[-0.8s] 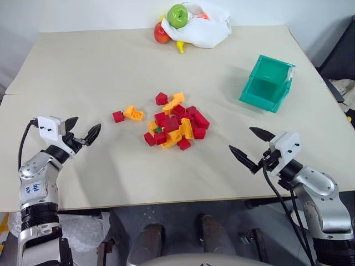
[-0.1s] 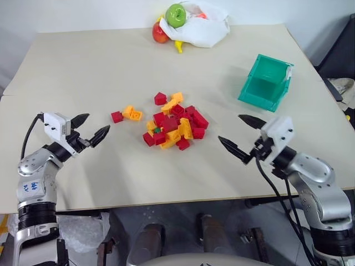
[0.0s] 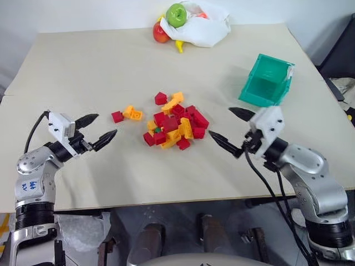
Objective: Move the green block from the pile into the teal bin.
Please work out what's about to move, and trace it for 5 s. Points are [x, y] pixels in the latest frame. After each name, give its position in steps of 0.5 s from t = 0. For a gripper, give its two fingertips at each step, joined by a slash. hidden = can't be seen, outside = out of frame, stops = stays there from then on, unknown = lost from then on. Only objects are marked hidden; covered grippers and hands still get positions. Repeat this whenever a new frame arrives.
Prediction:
green block: [158, 131] hidden hidden hidden [162, 128] [165, 128] [165, 128] [163, 128] [158, 128] [153, 131] [154, 134]
long yellow studded brick: [171, 141] [167, 141] [163, 142] [164, 141] [168, 139] [170, 139] [170, 139] [169, 140] [163, 141] [158, 142] [159, 143]
yellow wedge block: [186, 129] [183, 127] [181, 126] [191, 133] [199, 137] [202, 136] [202, 136] [200, 136] [194, 135] [190, 135] [191, 134]
small red cube block: [199, 133] hidden hidden hidden [211, 134] [214, 134] [214, 134] [212, 133] [206, 133] hidden [203, 132]
small red cube block: [160, 119] hidden hidden hidden [140, 100] [143, 100] [143, 100] [141, 100] [135, 101] [131, 101] [131, 101]
red rectangular block: [170, 125] hidden hidden hidden [159, 119] [161, 119] [161, 119] [159, 119] [153, 120] [144, 123] [140, 125]
small yellow block: [151, 126] hidden hidden hidden [149, 124] [151, 124] [151, 124] [149, 124] [143, 125] [134, 127] [129, 128]
left gripper: [99, 114]/[117, 130] [107, 124]/[119, 144] [115, 134]/[120, 158] [117, 131]/[122, 157] [117, 129]/[123, 154] [118, 127]/[124, 151] [120, 126]/[125, 150] [122, 133]/[126, 158] [121, 137]/[126, 163] [119, 136]/[126, 162] [119, 134]/[126, 160]
right gripper: [228, 109]/[208, 131] [191, 115]/[178, 131] [153, 122]/[148, 131] [169, 118]/[166, 126] [205, 121]/[203, 130] [251, 128]/[244, 146] [223, 113]/[212, 140] [174, 110]/[168, 134] [154, 116]/[150, 133] [147, 119]/[142, 132] [151, 120]/[147, 132]

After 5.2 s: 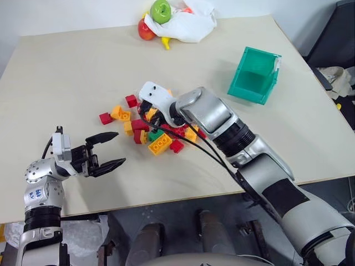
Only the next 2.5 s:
green block: [155, 135] [153, 135] [151, 136] [149, 135] [160, 122] [261, 83]
left gripper: [119, 134]/[126, 158] [120, 132]/[127, 157] [120, 131]/[128, 156] [121, 131]/[129, 156] [131, 133]/[138, 159] [177, 114]/[185, 140]
right gripper: [155, 119]/[153, 132] [154, 123]/[149, 138] [153, 127]/[146, 144] [151, 130]/[144, 144] [161, 116]/[152, 131] [256, 77]/[246, 88]

